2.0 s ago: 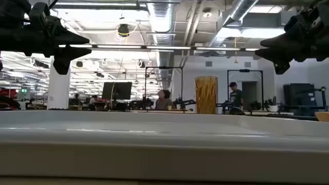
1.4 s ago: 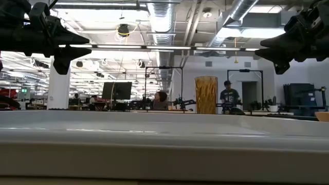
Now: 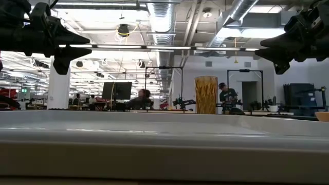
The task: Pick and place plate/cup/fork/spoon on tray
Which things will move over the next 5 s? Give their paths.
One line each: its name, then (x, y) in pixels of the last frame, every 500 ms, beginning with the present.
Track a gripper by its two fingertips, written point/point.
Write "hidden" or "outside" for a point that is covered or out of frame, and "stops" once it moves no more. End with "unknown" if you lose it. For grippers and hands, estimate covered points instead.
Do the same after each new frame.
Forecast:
amber faceted cup: (207, 96) (207, 96) (207, 96) (207, 96) (207, 96) (207, 96) (207, 96) (208, 90) (199, 64) (161, 45) (130, 54)
robot's left gripper: (91, 52)/(89, 44) (92, 50)/(92, 40) (91, 44)/(90, 34) (94, 23)/(92, 2) outside (131, 7)/outside (129, 14)/outside (128, 18)/outside (122, 23)/(127, 5) (105, 22)/(111, 6) (100, 29)/(108, 14)
robot's right gripper: (261, 46)/(256, 55) (261, 29)/(255, 43) (261, 25)/(255, 40) outside/(258, 1) (236, 16)/(243, 27) (218, 65)/(230, 71) (211, 80)/(223, 86) (213, 91)/(217, 93) (208, 61)/(208, 61) (172, 40)/(172, 40) (135, 53)/(136, 54)

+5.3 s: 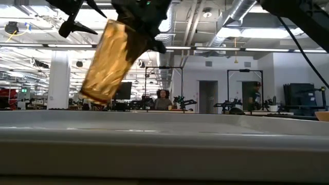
amber faceted cup: (113, 64) (108, 72) (105, 78) (106, 78) (107, 79) (97, 77) (76, 77) stops
robot's left gripper: (98, 34)/(107, 19) (98, 37)/(107, 23) (98, 36)/(107, 22) (98, 36)/(107, 22) (98, 36)/(107, 22) (99, 36)/(107, 22) (99, 36)/(107, 22) (96, 40)/(105, 26) (98, 31)/(103, 13) (88, 36)/(89, 34) (89, 54)/(92, 40)
robot's right gripper: (126, 62)/(126, 62) (125, 68)/(125, 69) (120, 76)/(121, 77) (118, 75)/(124, 79) (110, 67)/(120, 76) (104, 51)/(113, 60) (103, 36)/(111, 46) (126, 25)/(133, 35) (141, 26)/(148, 37) (178, 9)/(184, 18) outside/(196, 9)

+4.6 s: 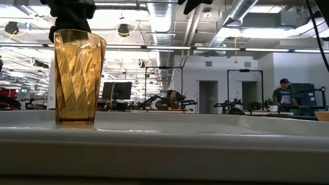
amber faceted cup: (79, 77) (79, 77) (78, 77) (75, 77) (73, 81) stops
robot's left gripper: (88, 40)/(89, 35) (84, 59)/(88, 46) (77, 65)/(78, 62) (77, 58)/(78, 58) (72, 67)/(72, 67) (72, 69)/(72, 69) (75, 65)/(76, 65) (78, 61)/(82, 57) (99, 23)/(103, 14) (108, 6)/outside (109, 7)/outside
robot's right gripper: (180, 5)/(186, 15) outside/(195, 9) outside/(195, 7) outside/(195, 7) outside/(194, 7) outside/(194, 7) outside/(195, 7) outside/(195, 8) (210, 15)/(212, 24) (319, 75)/(307, 82) outside

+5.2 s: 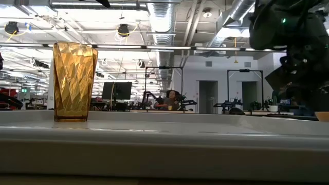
orange plate: (324, 117) (319, 117) (301, 80) (224, 73) (126, 82) (90, 87) (84, 91) (79, 96) (77, 107) (77, 113) (77, 114)
robot's left gripper: (109, 7)/outside (108, 8)/outside (108, 9)/(113, 0) (103, 13)/(107, 6) (92, 10)/(96, 2) (88, 8)/(92, 1) stops
robot's right gripper: outside outside (320, 77)/(320, 78) (217, 71)/(217, 71) (156, 88)/(156, 88) (141, 94)/(141, 94) (131, 92)/(131, 92) (131, 103)/(132, 104) (127, 105)/(128, 107) (124, 102)/(127, 109) (125, 90)/(130, 103)

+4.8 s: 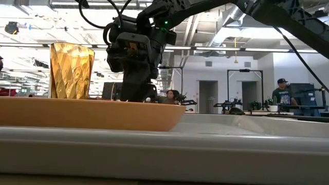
fork with peach handle: hidden hidden hidden hidden hidden hidden hidden (115, 76) (127, 50) (133, 41) (139, 40)
robot's left gripper: (89, 8)/(92, 1) (90, 10)/(95, 4) (99, 52)/(106, 49) (101, 93)/(109, 90) (97, 112)/(106, 111) (95, 117)/(98, 117) (98, 115)/(99, 115) (118, 84)/(119, 83) (132, 45)/(133, 44) (136, 40)/(138, 38) (142, 41)/(144, 39)
robot's right gripper: (123, 99)/(129, 111) (141, 74)/(147, 83) (174, 48)/(181, 53) (195, 30)/(201, 35) (197, 32)/(203, 36) (197, 32)/(202, 36) (197, 31)/(202, 35) (195, 26)/(200, 30) (183, 18)/(188, 25) (152, 25)/(157, 35) (146, 25)/(152, 37)

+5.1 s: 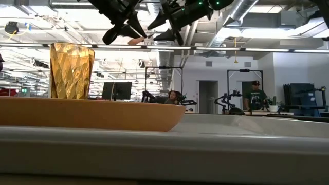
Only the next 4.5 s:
amber faceted cup: (70, 82) (70, 82) (70, 82) (70, 82) (70, 82) (71, 82) (77, 82) (80, 82) stops
orange plate: (77, 114) (77, 114) (77, 114) (77, 114) (77, 114) (78, 114) (83, 114) (86, 115) stops
fork with peach handle: (140, 40) (140, 40) (162, 38) (189, 43) (214, 55) (212, 82) (213, 89) (245, 100) (262, 116) (260, 126)
robot's left gripper: (144, 39)/(145, 38) (144, 39)/(146, 37) (145, 35)/(148, 32) (134, 11)/outside (123, 6)/outside (122, 12)/outside stops
robot's right gripper: (147, 27)/(153, 39) (150, 33)/(151, 35) (153, 33)/(153, 34) (192, 24)/(192, 24) (203, 40)/(203, 40) (195, 78)/(195, 79) (189, 94)/(190, 95) (208, 75)/(208, 75) (222, 106)/(222, 107) (222, 118)/(224, 122)

